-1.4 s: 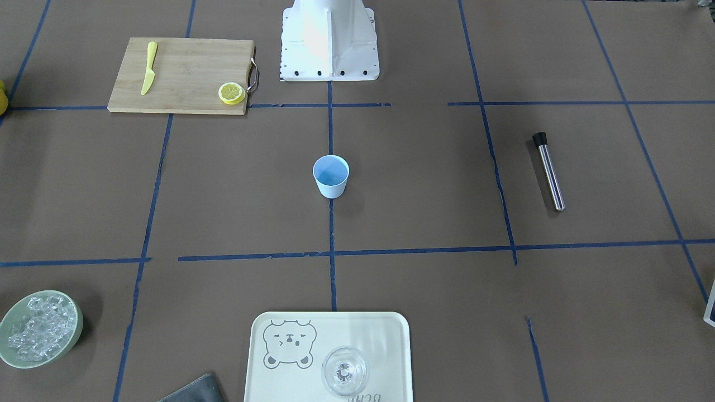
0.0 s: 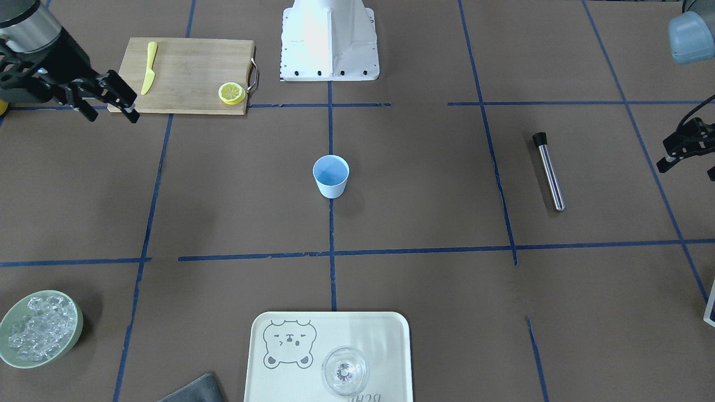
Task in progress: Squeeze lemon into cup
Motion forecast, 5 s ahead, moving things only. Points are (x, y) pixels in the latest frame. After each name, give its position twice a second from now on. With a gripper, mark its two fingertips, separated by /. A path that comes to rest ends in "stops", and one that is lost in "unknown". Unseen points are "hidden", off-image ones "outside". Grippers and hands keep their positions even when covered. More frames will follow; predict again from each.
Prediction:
robot's left gripper: (709, 177)/(662, 169) (669, 185)/(624, 177) (644, 197)/(600, 191) (627, 198)/(585, 191) stops
robot's right gripper: (136, 120)/(97, 118) (208, 95)/(171, 95) (239, 81)/(204, 83) (246, 85)/(212, 87) (246, 88)/(212, 89) (246, 90)/(212, 91) (248, 93)/(215, 94) (250, 94)/(217, 95) (247, 96)/(219, 97) (243, 99)/(221, 99) (241, 99)/(219, 100)

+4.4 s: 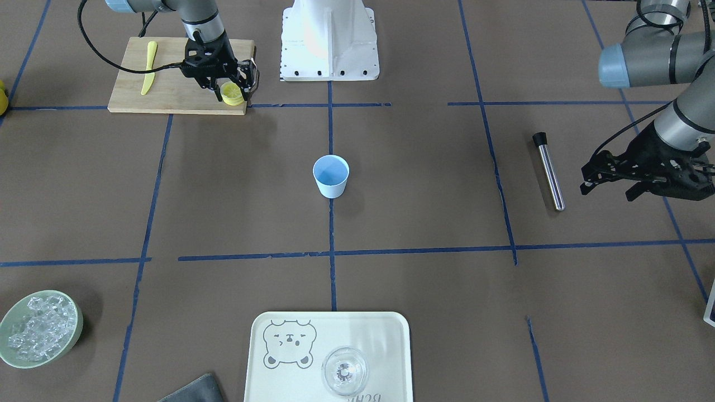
yellow lemon slice: (231, 92) (229, 91) (227, 90) (236, 98) (261, 119) (286, 140) (303, 151) (317, 161) (326, 164) (329, 160) (330, 173)
robot's right gripper: (244, 99)/(221, 99) (242, 100)/(220, 100) (238, 98)/(218, 99) (243, 102)/(223, 103) (265, 118)/(244, 117) (301, 150)/(279, 149) (329, 173)/(306, 170) (336, 176)/(313, 173) (338, 174)/(314, 171) (343, 169)/(317, 167) (348, 167)/(314, 164)

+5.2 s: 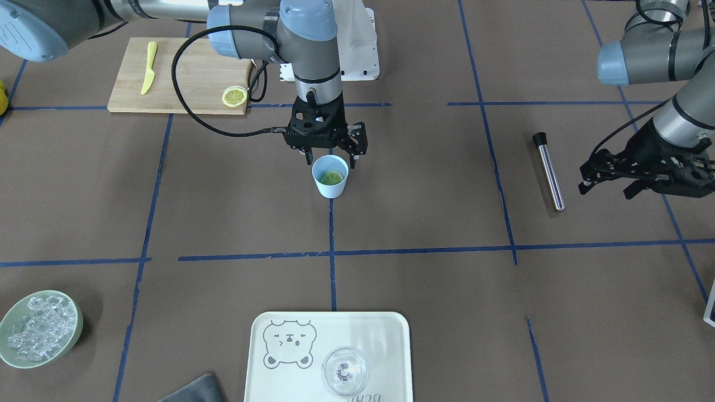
steel muddler with black tip: (549, 171) (549, 171) (549, 171) (549, 171) (549, 171) (549, 171) (549, 170) (549, 167) (550, 164) (570, 183) (556, 189)
robot's left gripper: (623, 196)/(582, 191) (605, 195)/(565, 190) (586, 184)/(548, 180) (574, 181)/(538, 177) (573, 183)/(538, 180) (574, 183)/(539, 182) (573, 183)/(538, 182) (562, 185)/(544, 184) (557, 181)/(546, 181) (576, 190)/(563, 189) (604, 218)/(588, 218)
robot's right gripper: (349, 166)/(312, 163) (325, 168)/(284, 166) (248, 181)/(202, 180) (141, 195)/(86, 198) (35, 192)/outside (16, 190)/outside (12, 190)/outside (8, 188)/outside (0, 184)/outside outside outside

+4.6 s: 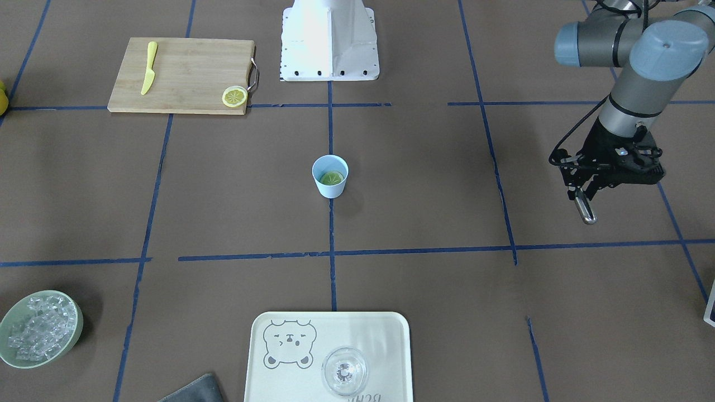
steel muddler with black tip: (575, 188) (552, 189) (528, 190) (498, 186) (430, 145) (393, 123) (370, 108) (356, 103) (355, 110) (354, 118) (347, 126)
robot's left gripper: (583, 197)/(570, 196) (597, 219)/(580, 219) (549, 217)/(530, 214) (512, 189)/(493, 182) (432, 146)/(416, 134) (396, 124)/(380, 115) (377, 100)/(363, 93) (359, 94)/(343, 89) (352, 108)/(337, 104) (361, 116)/(346, 112) (354, 123)/(339, 119)

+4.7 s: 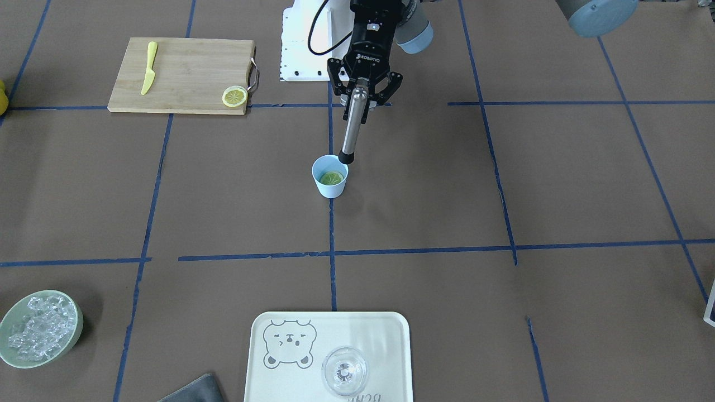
steel muddler with black tip: (353, 122) (342, 129) (331, 136) (333, 145) (335, 152) (333, 156) (331, 160) (322, 149) (315, 113) (325, 93) (357, 106)
robot's left gripper: (361, 120)/(346, 116) (345, 124)/(330, 120) (338, 131)/(323, 127) (339, 141)/(325, 137) (340, 147)/(327, 144) (336, 155)/(322, 151) (335, 158)/(322, 155) (328, 147)/(314, 143) (318, 108)/(303, 102) (321, 71)/(305, 65) (358, 95)/(343, 89)

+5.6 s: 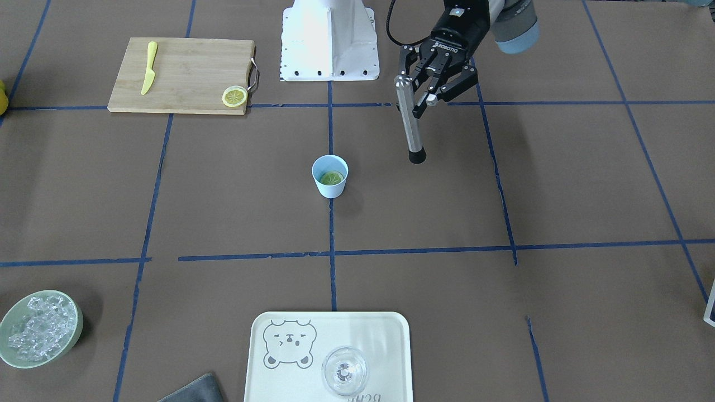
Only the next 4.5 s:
steel muddler with black tip: (410, 118) (485, 117) (561, 116) (603, 119) (599, 130) (596, 140) (585, 147) (568, 151) (552, 161) (545, 166)
robot's left gripper: (414, 113)/(401, 108) (476, 109)/(463, 102) (587, 116)/(571, 108) (621, 133)/(606, 126) (623, 143)/(609, 140) (609, 157)/(596, 155) (591, 160)/(579, 159) (574, 166)/(562, 166) (554, 177)/(544, 177) (553, 180)/(542, 180)

